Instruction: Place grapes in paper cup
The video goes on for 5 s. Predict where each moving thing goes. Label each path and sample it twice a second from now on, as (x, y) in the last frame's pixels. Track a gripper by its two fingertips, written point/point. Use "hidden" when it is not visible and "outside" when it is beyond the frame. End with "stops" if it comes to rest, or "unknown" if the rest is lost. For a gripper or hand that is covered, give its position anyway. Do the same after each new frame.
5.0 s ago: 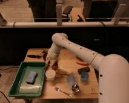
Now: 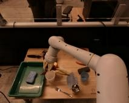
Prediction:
bunch of dark red grapes: (49, 69) (49, 70) (49, 70) (49, 69) (48, 70) (47, 72) (48, 72) (48, 73) (48, 76) (48, 91) hidden
white paper cup: (50, 76) (50, 77) (51, 77) (51, 77) (51, 77) (51, 77) (51, 77) (51, 78) (50, 79) (50, 84) (50, 86)
robot's right gripper: (46, 70)/(44, 69) (46, 71)/(44, 69) (47, 71)/(44, 69) (46, 69)/(45, 69) (44, 71)/(43, 71) (44, 72)/(43, 72) (46, 73)/(43, 72) (51, 75)/(39, 71) (53, 75)/(37, 71) stops

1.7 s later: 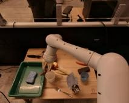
bunch of dark red grapes: (48, 70) (48, 71) (47, 72) (48, 72) (48, 74) (48, 81) hidden hidden hidden hidden hidden
white paper cup: (51, 77) (51, 77) (51, 77) (51, 77) (51, 78) (50, 81) (50, 85) (50, 86) stops
robot's right gripper: (45, 70)/(44, 69) (44, 72)/(43, 71) (45, 73)/(44, 72) (48, 74)/(41, 72) (52, 75)/(37, 71) stops

